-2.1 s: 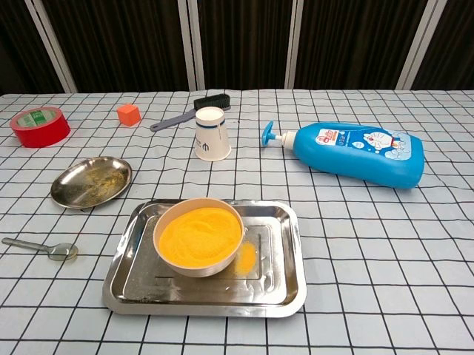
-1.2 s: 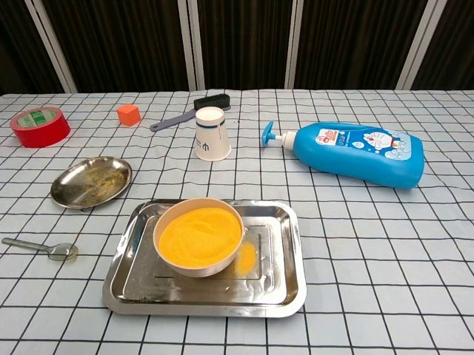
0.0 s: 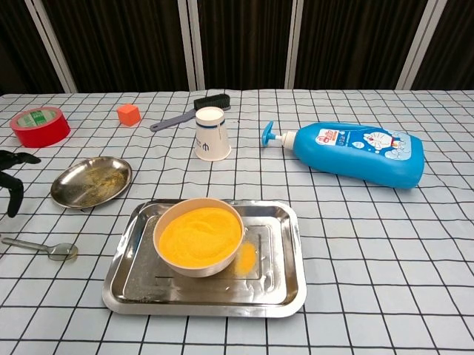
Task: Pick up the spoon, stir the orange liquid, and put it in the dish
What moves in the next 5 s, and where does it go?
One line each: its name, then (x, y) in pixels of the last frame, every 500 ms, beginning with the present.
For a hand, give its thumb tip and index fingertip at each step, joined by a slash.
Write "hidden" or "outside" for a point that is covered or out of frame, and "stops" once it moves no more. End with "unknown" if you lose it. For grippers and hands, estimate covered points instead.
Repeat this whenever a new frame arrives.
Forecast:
clear plastic spoon: (43, 248) (43, 248) (43, 248) (43, 249) (45, 244) (84, 216) (141, 186) (172, 212) (176, 217) stops
five-fingered robot hand: (0, 237)/(11, 216) (13, 245)/(24, 229) (20, 248)/(31, 235) (24, 250)/(32, 240) (28, 244)/(34, 235) (67, 215)/(71, 207) (123, 183)/(126, 175) (149, 208)/(155, 196) (147, 219)/(164, 193) (105, 199)/(125, 152) (111, 223)/(130, 191)

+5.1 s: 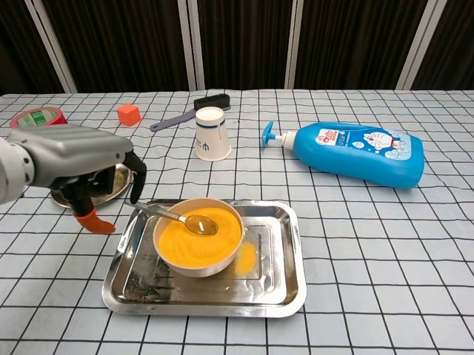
clear plastic spoon: (176, 217) (176, 217) (176, 217) (176, 217) (176, 219) (175, 213) (172, 203) (182, 191) (189, 194) (194, 201) (198, 207)
five-fingered robot hand: (115, 230)/(133, 203) (145, 217)/(156, 202) (150, 214)/(159, 205) (151, 214)/(159, 206) (153, 216)/(157, 209) (153, 206)/(157, 200) (151, 186)/(156, 181) (166, 167)/(176, 163) (178, 170)/(188, 166) (184, 175)/(194, 171) (188, 180)/(199, 175)

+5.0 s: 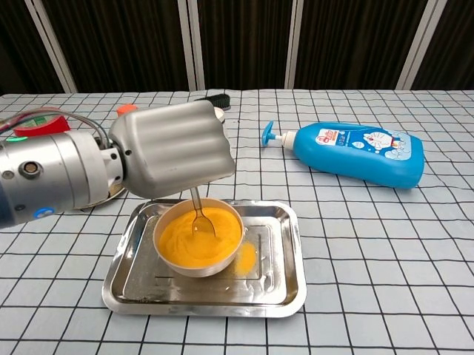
clear plastic spoon: (198, 207) (190, 198) (189, 197) (195, 207) (198, 211) (196, 209) (192, 204) (189, 194) (190, 193) (194, 199) (197, 209)
five-fingered robot hand: (188, 180)/(199, 175) (180, 170)/(191, 166) (180, 173)/(190, 168) (187, 184)/(197, 180) (190, 185)/(200, 181) (187, 180)/(197, 176) (183, 172)/(193, 168) (181, 163)/(192, 160) (185, 170)/(196, 166) (189, 177)/(200, 174) (192, 184)/(203, 181)

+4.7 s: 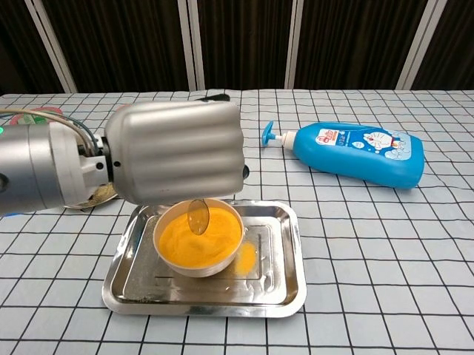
clear plastic spoon: (198, 200) (196, 214) (196, 224) (190, 218) (190, 201) (198, 200) (205, 214) (200, 220) (198, 221) (194, 209) (190, 197)
five-fingered robot hand: (193, 178)/(204, 175) (192, 188)/(203, 185) (193, 196)/(203, 193) (186, 193)/(197, 190) (183, 177)/(194, 173) (190, 172)/(201, 168) (197, 184)/(208, 181) (192, 190)/(203, 186) (190, 194)/(201, 190) (185, 183)/(196, 179) (181, 173)/(192, 168)

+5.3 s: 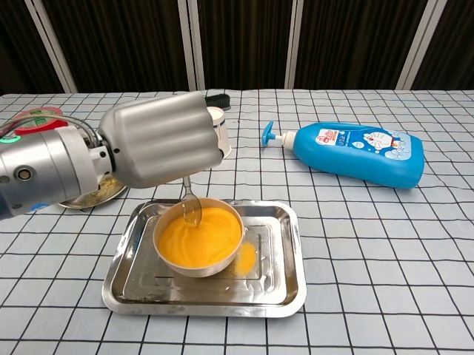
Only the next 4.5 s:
clear plastic spoon: (188, 192) (193, 205) (194, 210) (187, 199) (190, 195) (188, 187) (145, 161) (87, 161) (72, 176) (77, 183)
five-fingered robot hand: (180, 166)/(190, 163) (186, 182)/(197, 178) (187, 185)/(198, 181) (181, 174)/(191, 171) (184, 176)/(195, 172) (179, 165)/(190, 161) (129, 143)/(136, 138) (65, 151)/(69, 146) (51, 170)/(52, 164) (44, 176)/(47, 161)

